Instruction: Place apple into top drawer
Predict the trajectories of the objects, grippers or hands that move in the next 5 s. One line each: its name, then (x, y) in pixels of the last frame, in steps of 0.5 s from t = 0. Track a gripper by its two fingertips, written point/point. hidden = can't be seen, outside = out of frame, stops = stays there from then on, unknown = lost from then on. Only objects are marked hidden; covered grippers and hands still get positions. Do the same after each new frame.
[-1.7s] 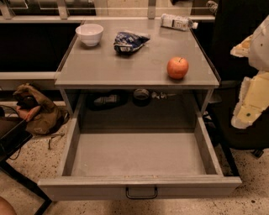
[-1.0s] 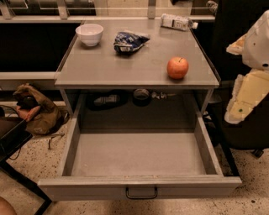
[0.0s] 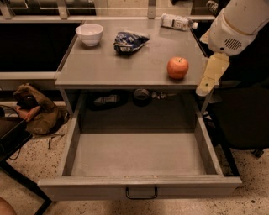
robot gripper with yellow fingers: (200, 93)/(200, 40) (191, 83)/(191, 34) (187, 80)/(188, 33) (187, 81)/(189, 35) (185, 81)/(187, 37) (182, 80)/(183, 38) (179, 81)/(181, 42) (178, 81)/(180, 47) (177, 78)/(177, 53) (176, 76)/(175, 58) (178, 79)/(177, 60)

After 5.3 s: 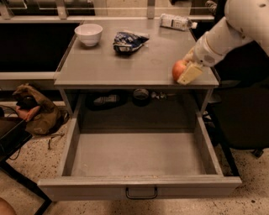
red apple: (183, 71) (183, 73) (183, 76) (188, 77) (187, 81) (180, 94) (173, 108) (171, 110) (166, 117) (160, 124) (157, 130)
robot gripper with yellow fingers: (180, 82)/(179, 63) (180, 85)/(180, 65) (179, 88)/(181, 67) (184, 91)/(185, 67) (183, 95)/(184, 71) (177, 108)/(177, 85) (170, 121)/(171, 98) (168, 123)/(169, 100) (163, 130)/(163, 106) (159, 137)/(158, 113) (156, 143)/(155, 119)

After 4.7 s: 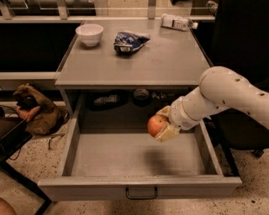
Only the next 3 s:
red apple: (158, 126) (157, 132) (155, 139) (152, 142) (152, 142) (152, 143) (152, 145)
robot gripper with yellow fingers: (157, 139)/(156, 115) (155, 145)/(154, 121) (153, 150)/(152, 128) (150, 153)/(149, 131) (151, 153)/(149, 131) (153, 161)/(151, 126) (156, 169)/(153, 122)

